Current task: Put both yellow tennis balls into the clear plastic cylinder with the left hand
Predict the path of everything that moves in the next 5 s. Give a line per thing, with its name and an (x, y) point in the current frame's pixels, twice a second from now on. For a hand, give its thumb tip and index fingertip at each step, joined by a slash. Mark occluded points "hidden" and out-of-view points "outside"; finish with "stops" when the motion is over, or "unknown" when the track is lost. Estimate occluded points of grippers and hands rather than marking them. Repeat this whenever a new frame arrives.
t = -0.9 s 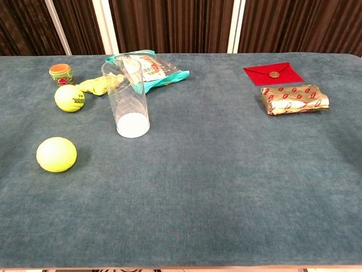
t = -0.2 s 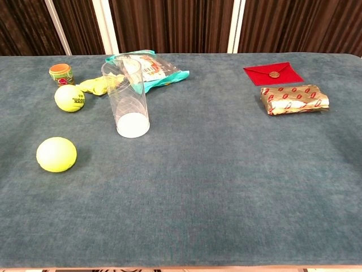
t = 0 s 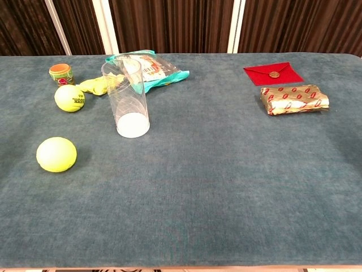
yellow tennis ball: (57, 154) (57, 154) (57, 154) (57, 154) (57, 154) (55, 150) (31, 55) (72, 11) (113, 42) (131, 112) (133, 114)
left robot hand: outside outside (0, 130)/(25, 80) (32, 162)/(71, 111) (50, 176)/(88, 137) (54, 168)/(76, 144) (33, 76)/(55, 48) (76, 29)/(94, 3) (113, 62)/(132, 35) (114, 76)/(141, 40) (84, 51)/(108, 10)

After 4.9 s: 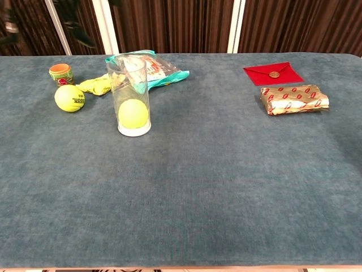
yellow tennis ball with black lettering: (70, 98) (70, 98) (70, 98) (70, 98) (68, 100) (60, 103) (53, 76) (75, 23) (101, 27) (119, 70) (126, 89)
left robot hand: (94, 46)/(119, 5) (44, 68)/(66, 32) (53, 95)/(74, 63) (65, 110)/(86, 81) (67, 115)/(86, 91) (61, 115)/(76, 97) (56, 87)/(69, 69) (77, 32)/(93, 18) (102, 39)/(121, 22) (107, 60)/(132, 32) (72, 50)/(96, 12)

